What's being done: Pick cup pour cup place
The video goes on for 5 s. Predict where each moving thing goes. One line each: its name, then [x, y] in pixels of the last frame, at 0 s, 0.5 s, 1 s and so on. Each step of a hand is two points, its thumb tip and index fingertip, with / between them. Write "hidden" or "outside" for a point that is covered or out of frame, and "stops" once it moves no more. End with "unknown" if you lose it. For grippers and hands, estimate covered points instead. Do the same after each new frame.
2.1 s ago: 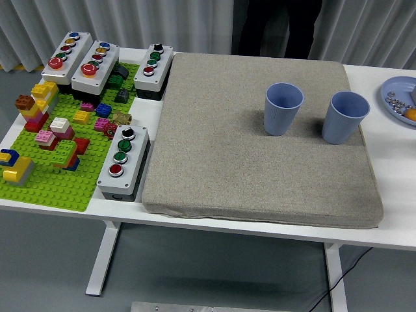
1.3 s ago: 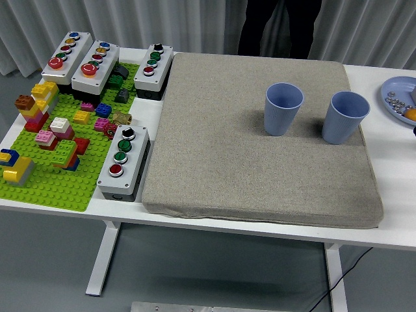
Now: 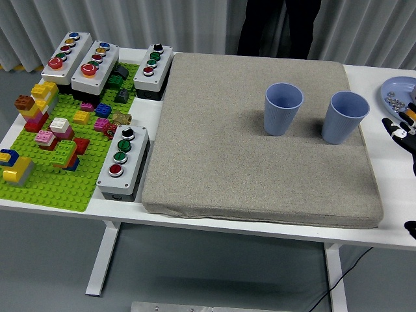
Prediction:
right robot hand: [384, 120]/[410, 104] [362, 139]/[397, 120] [343, 143]/[375, 123] [336, 141]/[367, 121] [338, 135]/[369, 115] [340, 129]/[371, 109] [341, 128]/[372, 109] [344, 129]/[375, 109] [343, 130]/[373, 112] [342, 132]/[371, 114] [339, 131]/[368, 113]

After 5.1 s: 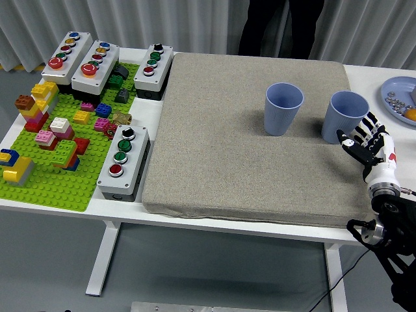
right robot hand: [339, 131]/[368, 112] [340, 126]/[370, 107] [339, 125]/[368, 107] [337, 127]/[367, 109] [336, 127]/[366, 110] [334, 128]/[364, 111] [333, 126]/[363, 111] [332, 125]/[362, 111] stops

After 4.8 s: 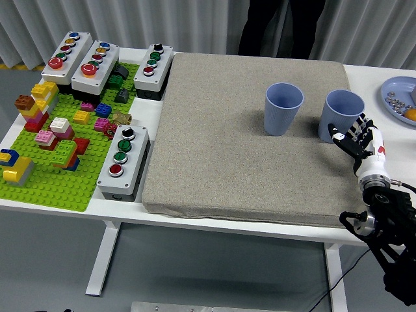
blue plastic cup: [340, 115] [340, 114] [340, 114] [340, 114] [340, 114] [341, 114] [341, 111] [344, 103] [341, 96] [337, 85] [327, 84]
right robot hand: [330, 125]/[359, 111] [331, 123]/[359, 109] [330, 123]/[359, 109] [331, 123]/[359, 109] [330, 123]/[359, 110] [332, 123]/[359, 109] [332, 120]/[359, 107] [334, 114]/[361, 97] [332, 111]/[356, 87] [331, 102]/[351, 73] [322, 103]/[338, 69]

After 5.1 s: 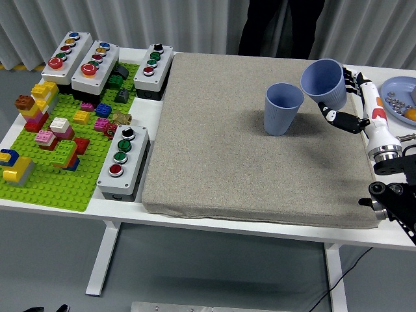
blue plastic cup: [324, 84] [321, 84] [320, 81] [318, 79] [312, 82] [311, 79] stops
right robot hand: [320, 104]/[335, 69] [318, 105]/[330, 67] [318, 102]/[327, 63] [317, 101]/[324, 61] [312, 103]/[317, 63] [313, 100]/[316, 60] [312, 97]/[314, 57] [309, 97]/[310, 58] [310, 96]/[311, 57] stops

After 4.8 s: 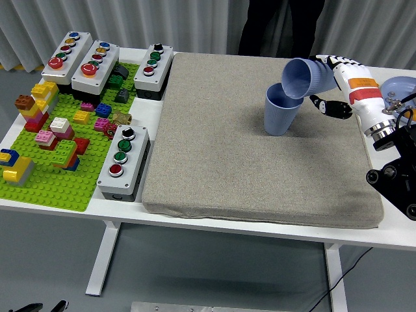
blue plastic cup: [309, 78] [309, 77] [309, 77] [309, 77] [310, 77] [311, 77] [311, 77] [313, 76] [324, 69] [342, 68] [348, 88]
right robot hand: [312, 97]/[310, 58] [313, 96]/[311, 56] [314, 96]/[309, 56] [315, 94]/[309, 56] [316, 94]/[309, 56] [318, 93]/[309, 56] [318, 93]/[309, 56] [320, 92]/[311, 55] [326, 87]/[326, 49] [337, 85]/[354, 52] [340, 100]/[365, 78]

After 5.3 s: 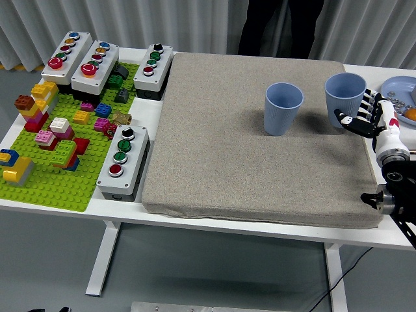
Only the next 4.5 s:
blue plastic cup: [344, 99] [345, 108] [341, 110] [336, 112] [333, 114] stops
right robot hand: [337, 112]/[361, 90] [335, 119]/[362, 101] [331, 121]/[359, 104] [327, 123]/[355, 107] [324, 126]/[353, 108] [323, 128]/[354, 108] [333, 139]/[364, 113] [352, 129]/[385, 99] [388, 64]/[408, 41] [408, 28]/[415, 10]
human hand on the left: outside outside outside outside outside outside outside outside [273, 66]/[243, 88] [283, 82]/[260, 105]
human hand on the right: outside outside outside outside outside outside outside [345, 10]/[350, 12] [349, 27]/[349, 30] outside

